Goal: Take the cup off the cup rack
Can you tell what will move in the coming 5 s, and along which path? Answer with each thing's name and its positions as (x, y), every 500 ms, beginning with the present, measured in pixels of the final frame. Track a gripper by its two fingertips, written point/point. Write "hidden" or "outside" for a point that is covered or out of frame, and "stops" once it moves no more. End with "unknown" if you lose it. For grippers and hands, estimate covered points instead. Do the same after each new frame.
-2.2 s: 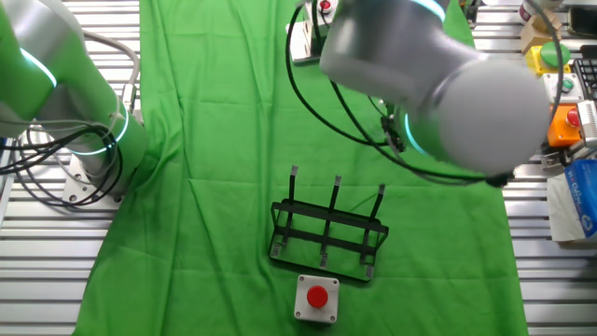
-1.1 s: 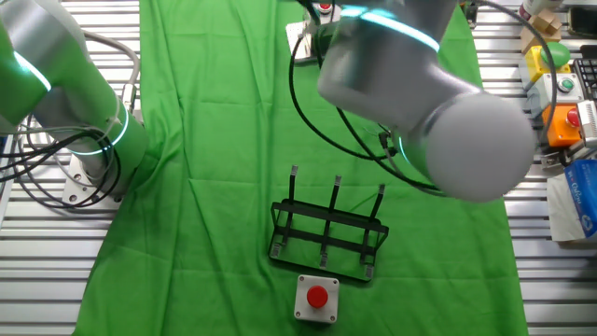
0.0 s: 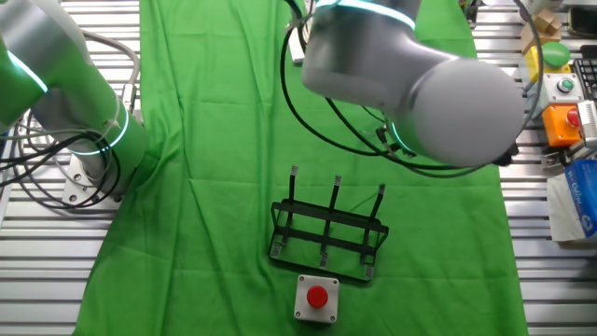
gripper: (383, 93)/(403, 139) (383, 107)/(407, 153) (390, 122)/(415, 167) (392, 127)/(419, 171) (393, 122)/(422, 165) (398, 110)/(432, 150) (396, 106)/(426, 133) (390, 101)/(414, 119) (386, 97)/(409, 115) (388, 95)/(411, 115) (407, 91)/(430, 110)

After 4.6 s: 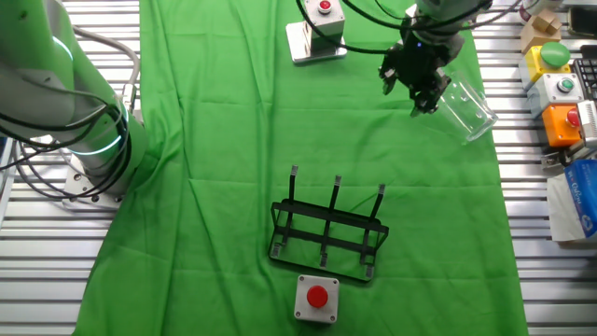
gripper: (390, 93)/(413, 113) (411, 91)/(434, 111) (428, 90)/(451, 111) (444, 89)/(466, 110) (460, 83)/(480, 105) (462, 78)/(481, 101) (460, 78)/(479, 100) (461, 77)/(479, 99) (460, 77)/(479, 99) (461, 76)/(482, 97) (476, 62)/(502, 90)

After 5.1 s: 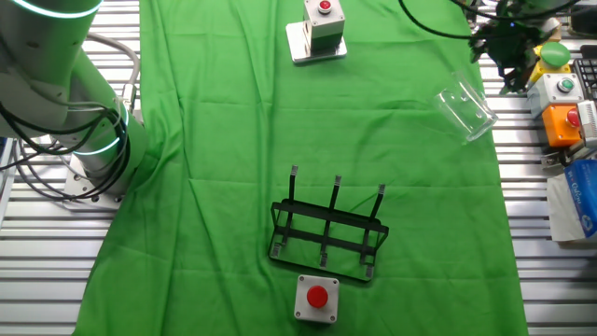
clear glass cup with handle: (465, 108) (465, 108) (465, 108) (465, 108) (465, 109) (465, 110) (468, 113) (477, 120) (481, 127) stops
gripper: (477, 63)/(503, 92) (471, 63)/(494, 92) (460, 67)/(482, 96) (456, 70)/(477, 99) (456, 70)/(476, 99) (453, 74)/(473, 103) (453, 79)/(472, 102) (459, 86)/(470, 99) (465, 96)/(470, 101) (468, 99)/(469, 100) (461, 93)/(474, 104)

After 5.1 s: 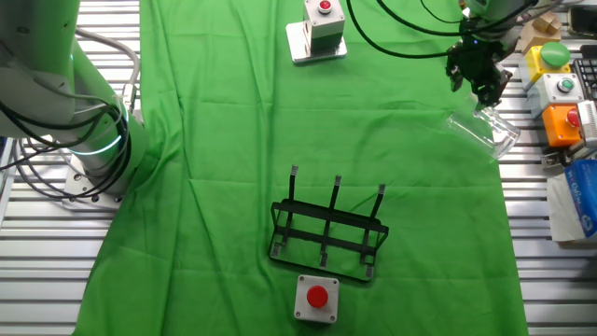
clear glass cup with handle: (483, 129) (483, 129) (483, 129) (483, 129) (483, 128) (482, 127) (480, 126) (466, 125) (453, 116) (438, 107) (416, 99)
gripper: (460, 92)/(475, 105) (453, 93)/(477, 109) (449, 96)/(474, 108) (448, 101)/(475, 106) (451, 107)/(475, 106) (462, 111)/(471, 108) (472, 110)/(477, 109) (474, 106)/(476, 106) (467, 100)/(469, 101) (456, 99)/(458, 100) (434, 103)/(436, 104)

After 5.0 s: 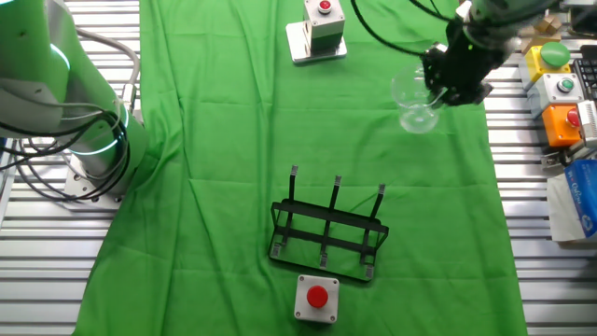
clear glass cup with handle: (416, 99) (411, 98) (408, 97) (408, 97) (407, 97) (389, 89) (381, 92) (377, 98) (372, 104) stops
gripper: (435, 103)/(436, 104) (426, 105)/(427, 107) (425, 105)/(426, 107) (425, 105)/(426, 107) (424, 106)/(425, 107) (404, 97)/(405, 98) (386, 101)/(387, 102) (380, 108)/(381, 109) (384, 108)/(386, 110) (384, 93)/(401, 110) (391, 67)/(421, 98)

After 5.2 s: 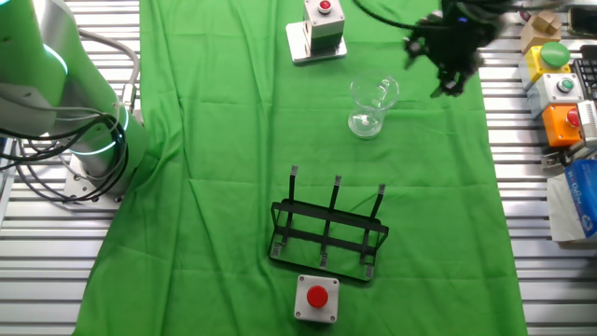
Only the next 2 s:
gripper: (405, 64)/(434, 95) (423, 95)/(433, 103) (437, 120)/(437, 120) (439, 126)/(439, 126) (440, 127)/(440, 127)

